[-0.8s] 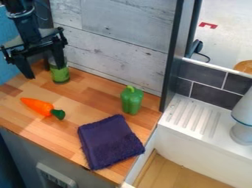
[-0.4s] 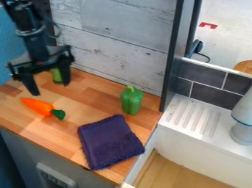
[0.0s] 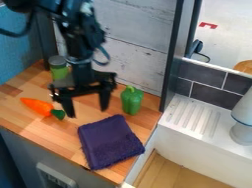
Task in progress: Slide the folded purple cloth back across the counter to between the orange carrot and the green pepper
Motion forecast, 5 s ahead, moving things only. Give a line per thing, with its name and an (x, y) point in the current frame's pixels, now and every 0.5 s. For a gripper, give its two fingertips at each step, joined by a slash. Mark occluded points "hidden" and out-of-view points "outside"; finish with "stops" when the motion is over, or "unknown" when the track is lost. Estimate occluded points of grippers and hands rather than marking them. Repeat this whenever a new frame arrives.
folded purple cloth: (109, 142) (109, 142) (109, 142) (108, 139) (102, 130) (95, 120) (92, 112) (87, 105) (83, 98) stops
black robot gripper: (72, 117)/(104, 111) (82, 131)/(113, 126) (92, 144)/(123, 140) (95, 146)/(124, 143) (91, 137)/(118, 134) (85, 127)/(111, 124) (83, 119)/(108, 116) (78, 111)/(103, 108) (75, 103)/(99, 100) (75, 94)/(99, 90) (74, 88)/(99, 84)

